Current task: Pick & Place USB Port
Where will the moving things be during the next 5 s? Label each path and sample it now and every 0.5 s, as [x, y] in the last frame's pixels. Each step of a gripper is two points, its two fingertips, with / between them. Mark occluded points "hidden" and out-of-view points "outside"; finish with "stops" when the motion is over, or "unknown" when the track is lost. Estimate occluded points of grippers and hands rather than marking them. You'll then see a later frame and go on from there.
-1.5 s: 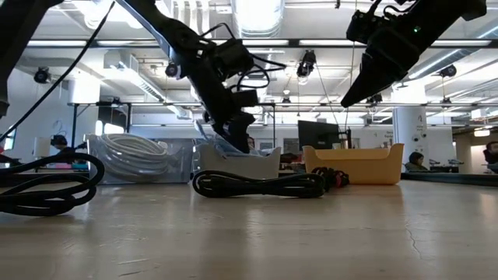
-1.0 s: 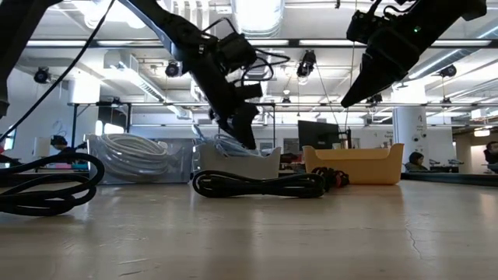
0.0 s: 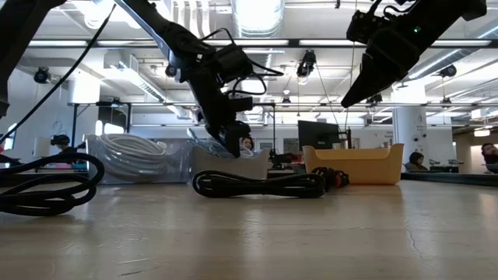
robot's left gripper: [229, 152]/[235, 157] [225, 157]/[231, 161] [225, 141]/[230, 147] [227, 146]/[233, 150] [218, 143]/[220, 146] [215, 151]/[215, 151] [214, 158]/[214, 158] [213, 158]/[213, 158] [216, 139]/[219, 142] [237, 102]/[241, 103] [242, 97]/[246, 96]
robot's right gripper: [343, 105]/[343, 106] [343, 105]/[343, 106] [342, 105]/[343, 106] [342, 105]/[343, 106] [343, 105]/[343, 106] [343, 105]/[343, 106] [342, 105]/[343, 106] [343, 105]/[343, 106] [346, 103]/[345, 105] [463, 96]/[452, 105] outside

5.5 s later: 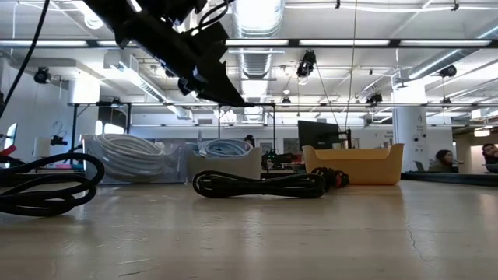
light blue coiled cable: hidden hidden hidden [457, 74] [308, 49] [271, 90] [233, 131] [231, 135] [229, 138] [231, 148] [231, 149]
robot's left gripper: [238, 105]/[242, 104] [238, 105]/[242, 104] [238, 105]/[242, 105] [239, 105]/[242, 104] [241, 90]/[244, 89] [222, 95]/[227, 97] [219, 98]/[223, 101] [216, 102]/[220, 104] stops
robot's right gripper: outside outside outside [430, 84]/[428, 84] [318, 36]/[319, 36] [265, 84]/[266, 84] [246, 123]/[248, 122] [241, 126]/[246, 124] [232, 120]/[239, 118] [229, 128]/[238, 124] [271, 94]/[276, 92]

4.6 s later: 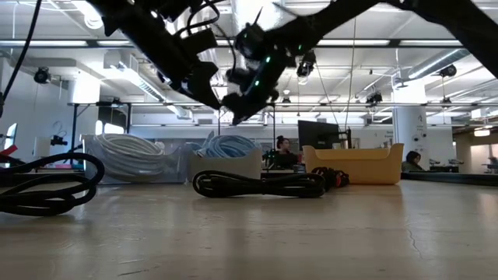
black cable with red tie: [330, 178] [330, 178] [330, 178] [330, 178] [330, 175] [332, 154] [334, 134] [337, 141] [343, 159] [345, 165] [345, 165]
robot's left gripper: [214, 104]/[218, 106] [215, 103]/[219, 105] [221, 103]/[224, 102] [221, 103]/[225, 102] [222, 103]/[225, 102] [218, 109]/[221, 109] [217, 112]/[220, 112] [223, 106]/[226, 105] [223, 106]/[226, 105] [223, 109]/[226, 107] [201, 140]/[203, 137]
robot's right gripper: [233, 123]/[241, 119] [282, 94]/[287, 93] [322, 128]/[316, 127] [336, 179]/[324, 174] [325, 191]/[317, 187] [311, 132]/[310, 132] [327, 111]/[327, 110] [323, 143]/[324, 142] [328, 151]/[330, 148] [319, 134]/[323, 131] [309, 120]/[309, 121]

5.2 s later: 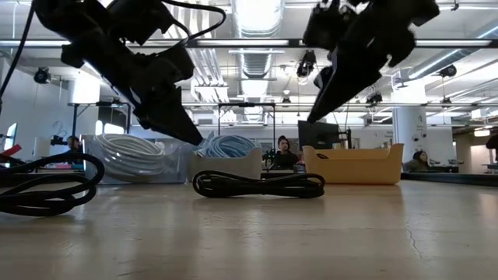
bundled black cable: [259, 185] [259, 185] [263, 180] [303, 136] [335, 117] [348, 128] [360, 139] [363, 161] [363, 166] stops
robot's left gripper: [200, 142]/[202, 139] [199, 141]/[201, 138] [198, 141]/[200, 138] [199, 140]/[201, 137] [200, 139]/[203, 136] [200, 139]/[203, 136] [200, 139]/[203, 136] [200, 139]/[203, 136] [203, 137]/[204, 133] [200, 106]/[195, 97] [101, 124]/[86, 108]
robot's right gripper: [317, 116]/[311, 121] [298, 172]/[295, 170] [303, 197]/[300, 193] [337, 138]/[337, 137] [367, 108]/[368, 107] [380, 138]/[381, 136] [377, 136]/[378, 135] [376, 138]/[379, 133] [363, 131]/[367, 128] [344, 116]/[347, 115] [344, 117]/[347, 115]

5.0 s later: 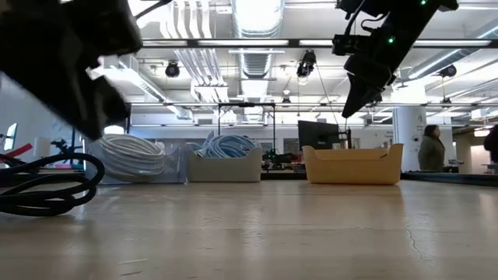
loosely looped black cable: [37, 186] [40, 187] [50, 185] [60, 184] [118, 161] [186, 116] [221, 81] [242, 66] [261, 62] [271, 71] [277, 82]
robot's left gripper: [101, 124]/[86, 108] [79, 161]/[67, 152] [85, 172]/[76, 166] [99, 174]/[94, 171] [161, 144]/[161, 143] [217, 91]/[219, 90] [237, 49]/[238, 48] [259, 34]/[261, 33] [282, 31]/[284, 30] [284, 35]/[286, 34] [283, 49]/[286, 48]
robot's right gripper: [344, 117]/[347, 115] [341, 115]/[344, 114] [340, 115]/[343, 114] [339, 115]/[342, 114] [316, 91]/[318, 92] [289, 64]/[289, 68] [290, 50]/[289, 57] [284, 35]/[284, 43] [284, 40]/[284, 47] [286, 53]/[286, 54] [287, 64]/[288, 64]

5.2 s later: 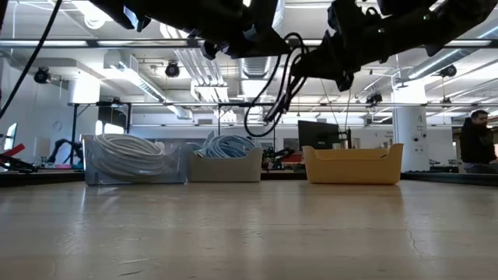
loosely looped black cable: [279, 86] [322, 79] [367, 114] [356, 145] [342, 154] [345, 157] stops
robot's left gripper: [280, 51]/[287, 49] [266, 85]/[275, 85] [261, 91]/[270, 91] [261, 91]/[270, 91] [260, 93]/[269, 93] [256, 87]/[265, 87] [196, 66]/[203, 64] [169, 61]/[168, 53] [147, 40]/[144, 32] [130, 34]/[125, 26] [121, 29]/[116, 22]
robot's right gripper: [290, 72]/[290, 72] [325, 68]/[325, 68] [363, 98]/[363, 98] [353, 141]/[353, 141] [327, 143]/[329, 139] [340, 128]/[343, 124] [350, 89]/[350, 92] [353, 50]/[348, 57] [365, 38]/[358, 44] [377, 26]/[368, 32] [384, 52]/[374, 58]

